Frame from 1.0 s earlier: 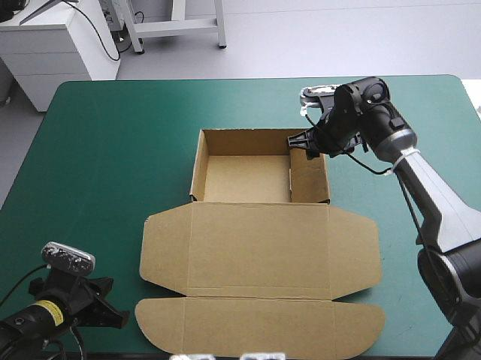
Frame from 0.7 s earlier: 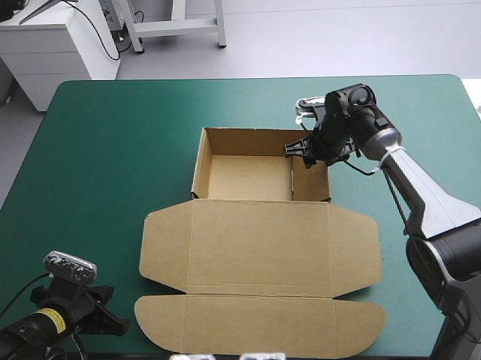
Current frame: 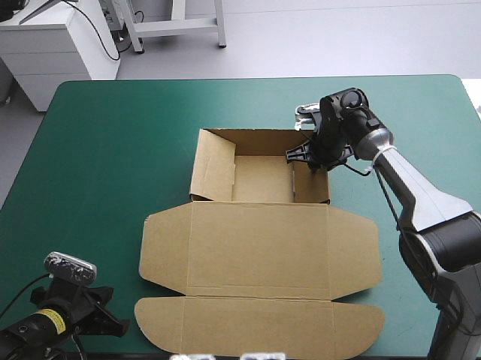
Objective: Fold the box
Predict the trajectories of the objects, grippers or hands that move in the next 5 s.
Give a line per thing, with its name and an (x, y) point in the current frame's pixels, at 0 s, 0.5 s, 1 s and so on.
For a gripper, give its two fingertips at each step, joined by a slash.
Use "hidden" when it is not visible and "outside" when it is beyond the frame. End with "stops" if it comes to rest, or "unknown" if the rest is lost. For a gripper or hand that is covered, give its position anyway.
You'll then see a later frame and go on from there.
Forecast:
brown cardboard box: (260, 242) (288, 235) (359, 216) (422, 212) stops
right gripper: (313, 173)/(325, 169) (340, 165)/(345, 164) (381, 153)/(386, 153) outside outside outside (409, 226)/(413, 223) (398, 258)/(402, 255) (390, 283)/(395, 281) stops

